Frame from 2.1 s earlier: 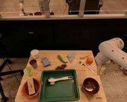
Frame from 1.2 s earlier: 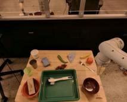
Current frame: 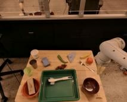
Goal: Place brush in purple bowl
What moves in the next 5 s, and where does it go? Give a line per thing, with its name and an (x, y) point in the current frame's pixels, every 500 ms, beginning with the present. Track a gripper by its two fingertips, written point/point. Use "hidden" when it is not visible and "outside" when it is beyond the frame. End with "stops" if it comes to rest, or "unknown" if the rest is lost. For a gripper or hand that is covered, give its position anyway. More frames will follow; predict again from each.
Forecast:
robot's right gripper: (98, 74)/(94, 59) (93, 69)/(87, 56) (88, 72)/(81, 60) (86, 75)/(79, 63) (86, 76)/(79, 64) (79, 79)/(73, 67) (72, 84)/(65, 72) (70, 87)/(63, 74) (68, 87)/(63, 75) (66, 86)/(62, 76) (64, 82)/(63, 80)

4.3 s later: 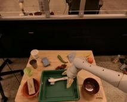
white dish brush: (59, 80) (59, 81) (59, 83) (59, 82) (60, 79) (63, 76) (67, 73) (73, 72) (76, 73) (74, 73) (74, 73)
robot's right gripper: (67, 87)/(62, 75) (64, 84)/(62, 79) (64, 82)/(63, 80) (64, 80)/(63, 77) (65, 77)/(64, 74) (68, 74)/(67, 71) (71, 72)/(70, 69) (77, 71)/(76, 68) (80, 71)/(79, 69) (80, 72)/(79, 69) (78, 71)/(77, 69)

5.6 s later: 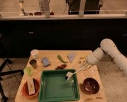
white dish brush: (76, 72) (83, 73) (88, 74) (89, 76) (90, 79) (91, 81) (91, 82) stops
robot's right gripper: (81, 70)/(79, 68) (88, 71)/(87, 68) (95, 74)/(94, 71) (95, 77)/(94, 74) (96, 79)/(95, 76) (97, 82)/(96, 79) (96, 83)/(95, 79) (96, 83)/(95, 79) (96, 83)/(95, 79) (96, 82)/(95, 80) (97, 87)/(94, 76)

